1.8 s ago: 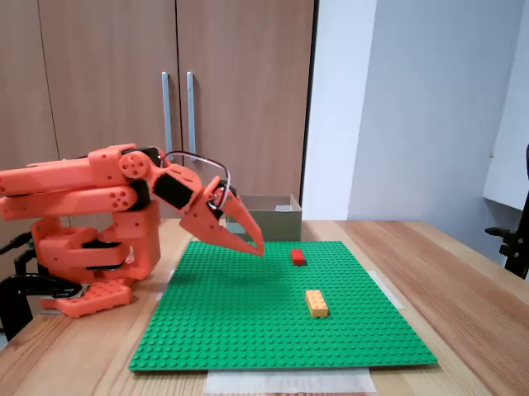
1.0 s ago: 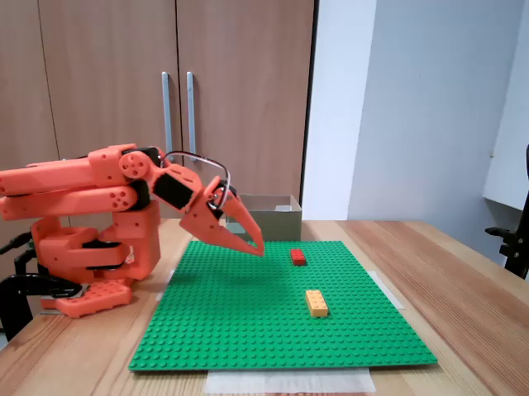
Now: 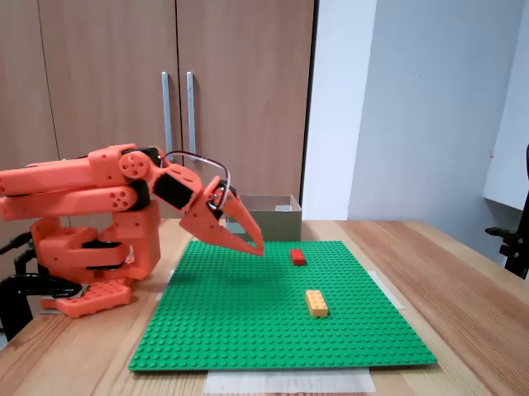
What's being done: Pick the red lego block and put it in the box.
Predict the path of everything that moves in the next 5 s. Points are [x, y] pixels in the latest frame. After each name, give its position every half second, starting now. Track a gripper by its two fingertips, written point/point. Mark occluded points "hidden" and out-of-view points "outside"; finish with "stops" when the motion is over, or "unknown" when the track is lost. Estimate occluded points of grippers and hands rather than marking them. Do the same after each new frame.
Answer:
gripper: [259, 266]/[259, 266] [259, 266]/[259, 266] [259, 266]/[259, 266] [258, 264]/[258, 264] [248, 253]/[248, 253] [255, 225]/[255, 225] [274, 211]/[280, 208] [286, 228]/[297, 225] [284, 234]/[306, 229] [284, 249]/[308, 245] [289, 256]/[312, 253]

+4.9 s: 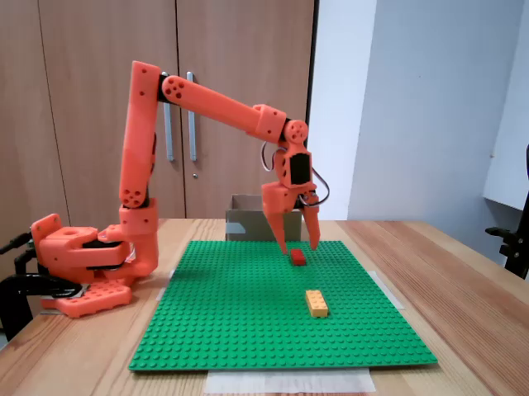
red lego block: [298, 257] [298, 257] [298, 257] [297, 257] [293, 248] [283, 213] [271, 179] [266, 176] hidden hidden hidden
gripper: [290, 254]/[313, 251] [290, 256]/[312, 253] [292, 259]/[314, 255] [291, 261]/[303, 259] [288, 260]/[295, 259] [278, 219]/[286, 217] [265, 171]/[271, 168] [264, 192]/[269, 189] [264, 216]/[268, 214] [264, 219]/[268, 217] [261, 217]/[272, 210]

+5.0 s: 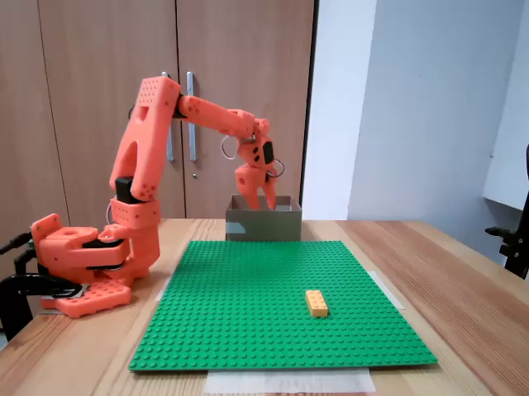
gripper: [261, 217]/[272, 210] [274, 182]/[284, 174] [279, 188]/[287, 181] [257, 226]/[260, 224] [246, 259]/[246, 259] [245, 271]/[245, 271] stops

